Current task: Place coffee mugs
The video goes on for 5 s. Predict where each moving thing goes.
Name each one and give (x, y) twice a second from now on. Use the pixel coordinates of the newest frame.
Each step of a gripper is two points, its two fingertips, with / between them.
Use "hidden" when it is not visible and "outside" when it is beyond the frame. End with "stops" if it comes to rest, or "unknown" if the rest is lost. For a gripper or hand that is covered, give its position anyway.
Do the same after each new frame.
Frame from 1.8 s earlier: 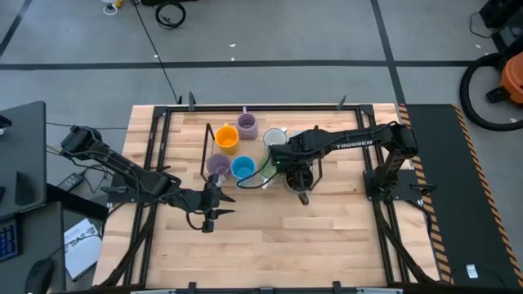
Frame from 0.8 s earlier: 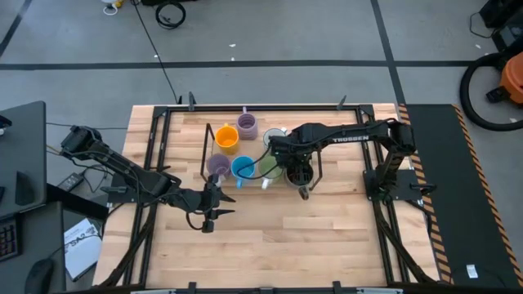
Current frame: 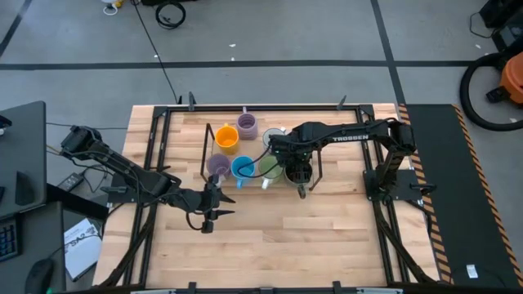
robot's right gripper: (297, 164)/(297, 161) (297, 164)/(297, 160) (297, 166)/(297, 159) (295, 163)/(295, 157) (295, 160)/(295, 153) (295, 164)/(295, 157) (289, 178)/(288, 171) (294, 202)/(293, 195) (303, 203)/(302, 197) (305, 197)/(305, 190) (307, 193)/(308, 187)

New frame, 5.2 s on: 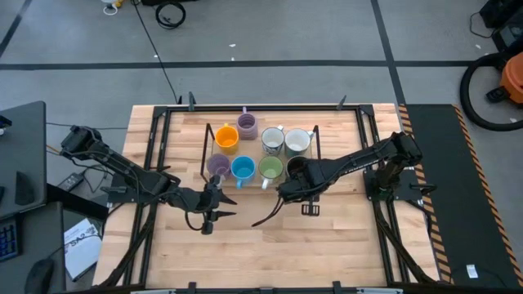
robot's left gripper: (237, 205)/(237, 213) (239, 195)/(239, 203) (241, 163)/(242, 170) (239, 126)/(241, 131) (247, 109)/(250, 114) (243, 107)/(247, 111) (241, 106)/(244, 111) (244, 107)/(246, 112) (242, 113)/(244, 118) stops
robot's right gripper: (309, 192)/(309, 186) (305, 191)/(305, 185) (291, 185)/(291, 178) (288, 184)/(288, 177) (285, 193)/(285, 186) (282, 196)/(282, 189) (283, 204)/(282, 197) (284, 204)/(284, 197) (285, 206)/(284, 199) (284, 205)/(283, 198) (274, 184)/(272, 177)

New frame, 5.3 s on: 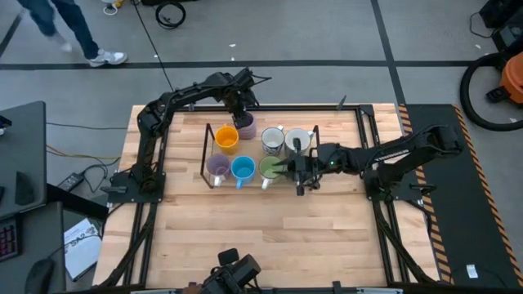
ribbed purple mug: (245, 126) (245, 126) (245, 126) (245, 126) (246, 126) (249, 118) (248, 122) (248, 127) (250, 131) (251, 135) (252, 139)
robot's left gripper: (242, 114)/(244, 119) (242, 114)/(243, 118) (242, 112)/(244, 116) (243, 112)/(244, 113) (244, 112)/(244, 113) (248, 102)/(248, 103) (248, 108)/(248, 108) (248, 111)/(248, 112) (250, 116)/(250, 116) (251, 120)/(251, 121) (252, 124)/(252, 125)
robot's right gripper: (272, 172)/(272, 166) (289, 160)/(289, 153) (300, 151)/(301, 145) (303, 153)/(304, 146) (303, 153)/(304, 147) (303, 153)/(304, 147) (303, 154)/(304, 148) stops

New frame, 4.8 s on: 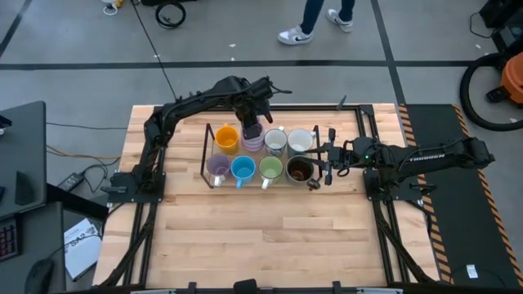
robot's left gripper: (252, 122)/(253, 123) (251, 128)/(252, 129) (252, 129)/(252, 130) (252, 130)/(253, 131) (252, 130)/(252, 131) (252, 130)/(253, 131) (253, 130)/(254, 131) (252, 133)/(253, 134) (252, 133)/(252, 135) (251, 131)/(252, 136) (251, 126)/(252, 131)

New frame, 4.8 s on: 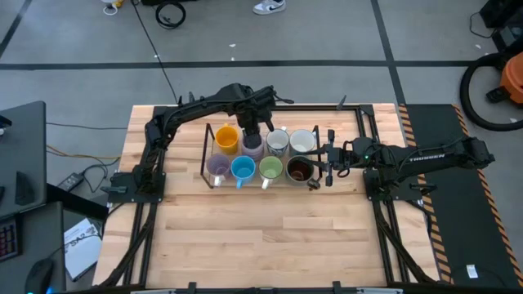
robot's left gripper: (252, 127)/(253, 132) (253, 120)/(254, 125) (263, 119)/(264, 125) (248, 125)/(249, 131) (223, 132)/(224, 138) (205, 144)/(206, 149) (196, 150)/(196, 155) stops
robot's right gripper: (303, 159)/(303, 153) (303, 159)/(303, 153) (305, 157)/(305, 151) (319, 149)/(320, 143) (333, 143)/(334, 137) (342, 138)/(343, 133) (339, 135)/(340, 132) (345, 131)/(346, 127) stops

